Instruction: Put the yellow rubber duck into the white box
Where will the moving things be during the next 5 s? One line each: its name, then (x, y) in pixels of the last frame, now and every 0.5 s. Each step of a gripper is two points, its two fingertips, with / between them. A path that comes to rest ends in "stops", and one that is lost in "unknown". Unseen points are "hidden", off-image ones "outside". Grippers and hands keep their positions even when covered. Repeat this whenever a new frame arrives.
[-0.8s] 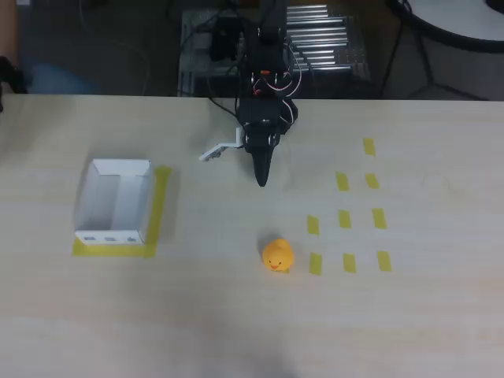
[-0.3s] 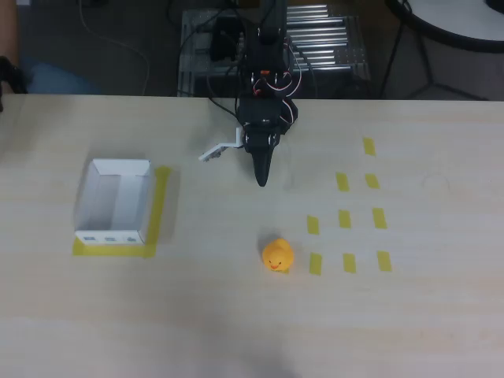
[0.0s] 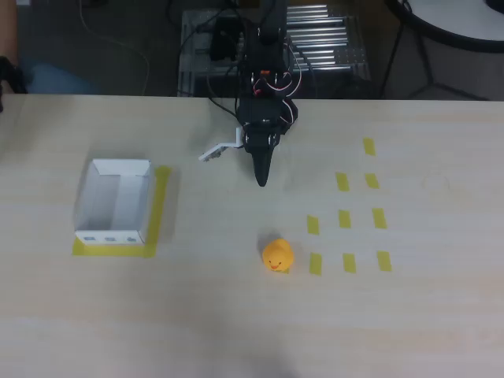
yellow rubber duck: (278, 255) (278, 255) (278, 255) (278, 255) (278, 255) (278, 255) (278, 255) (260, 238) (242, 220) (204, 210) (160, 202)
gripper: (262, 188)/(262, 188) (262, 188)/(262, 188) (262, 188)/(262, 188) (267, 188)/(267, 188) (243, 179)/(241, 188) (263, 199)/(287, 245) (270, 231)/(295, 281) (270, 242)/(278, 257) (258, 239)/(260, 246) (128, 131)/(123, 130) (105, 178)/(99, 181)

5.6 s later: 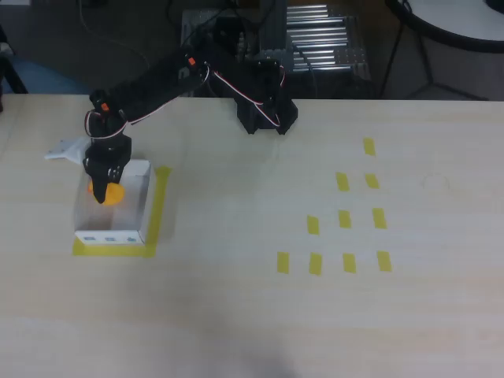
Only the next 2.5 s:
gripper: (112, 190)/(103, 200) (111, 190)/(95, 208) (156, 122)/(155, 122) (259, 183)/(259, 183) (265, 189)/(265, 189) (265, 189)/(265, 189)

